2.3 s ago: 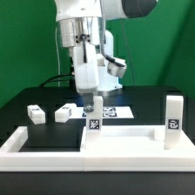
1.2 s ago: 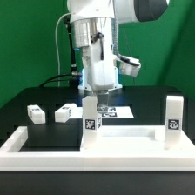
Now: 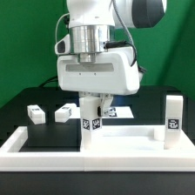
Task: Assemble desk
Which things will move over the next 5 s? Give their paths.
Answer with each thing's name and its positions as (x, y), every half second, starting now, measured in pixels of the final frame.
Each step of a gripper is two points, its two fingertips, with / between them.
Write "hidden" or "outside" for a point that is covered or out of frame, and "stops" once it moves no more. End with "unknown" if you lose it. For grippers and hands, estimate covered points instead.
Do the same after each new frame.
robot gripper: (102, 116)/(87, 113) (101, 117)/(93, 112) (97, 120)/(104, 113) (95, 119)/(108, 112) (103, 107)/(119, 99) (116, 93)/(128, 86) (121, 97)/(127, 90) (128, 102)/(129, 93) (134, 112)/(134, 102) (132, 124)/(130, 113) (124, 132)/(123, 121)

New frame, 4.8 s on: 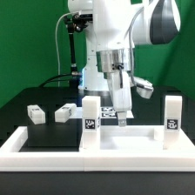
white desk top: (131, 142) (131, 142) (131, 142) (131, 142) (131, 142) (122, 138) (120, 136) (117, 134) (114, 130) (131, 131) (124, 129)
white desk leg: (91, 123) (91, 123) (91, 123) (92, 123) (92, 123) (92, 121) (100, 121) (126, 119) (140, 112) (164, 112) (162, 110)
white desk leg: (172, 123) (172, 123) (173, 123) (173, 123) (173, 123) (167, 117) (164, 112) (152, 105) (135, 101) (136, 99) (121, 98)
robot gripper: (122, 126)/(122, 115) (125, 136)/(122, 124) (123, 136)/(121, 127) (122, 133)/(121, 130) (122, 133)/(120, 130) (111, 128)/(109, 126) (105, 128)/(102, 126) (93, 128)/(87, 126) (87, 128)/(79, 127) (103, 129)/(97, 131) (102, 130)/(96, 133)

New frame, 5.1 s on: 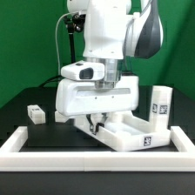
white desk top: (122, 129) (102, 128) (114, 132) (116, 133) (120, 135) (126, 137) (130, 139) (131, 141) stops
white desk leg: (161, 109) (138, 105) (150, 105) (152, 105) (155, 106) (159, 108) (162, 109) (163, 111) stops
white desk leg: (118, 97) hidden (92, 102) (89, 103) (90, 105) (92, 108) (94, 109) (94, 111) stops
robot gripper: (101, 130)/(95, 134) (90, 131)/(85, 136) (113, 135)/(110, 139) (119, 135)/(117, 140) (125, 139)/(124, 144) (132, 144)/(133, 149) (138, 146)/(139, 151) (138, 147)/(139, 153) (136, 146)/(139, 156) (133, 136)/(135, 146) (125, 98)/(122, 106)

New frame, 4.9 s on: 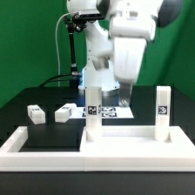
robot gripper: (125, 98)/(124, 107) (127, 98)/(112, 102) (103, 78)/(76, 78) (87, 71)/(53, 71) (85, 72)/(48, 73) (79, 80)/(44, 83) (73, 89)/(40, 92) (72, 95)/(41, 99) (72, 102)/(43, 105) (72, 108)/(45, 110) (71, 107)/(43, 110)

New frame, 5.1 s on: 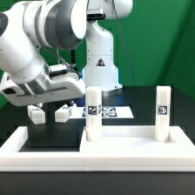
white desk leg: (65, 113) (65, 113) (65, 113) (66, 113) (67, 113) (68, 113) (68, 107) (67, 96) (65, 94) (64, 89) (61, 75)
robot gripper: (70, 107)/(42, 110) (69, 107)/(40, 110) (70, 107)/(43, 110) (71, 109)/(48, 111) (72, 112)/(54, 113) (73, 114)/(59, 114) (72, 108)/(58, 108) (71, 95)/(55, 95) (70, 90)/(53, 91) (70, 80)/(53, 81) (69, 60)/(49, 62)

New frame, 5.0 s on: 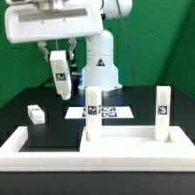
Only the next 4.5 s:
white desk leg: (61, 75) (93, 64) (117, 74) (141, 85) (157, 96) (168, 109) (174, 115) (175, 119) (175, 123) (175, 123)
robot gripper: (69, 60)/(49, 62) (103, 45)/(80, 47) (128, 56)/(105, 57) (153, 66)/(130, 67) (170, 78)/(146, 79) (181, 90)/(157, 91) (186, 96)/(163, 97) (187, 100)/(164, 101) (190, 104)/(161, 105) (193, 105)/(156, 105)

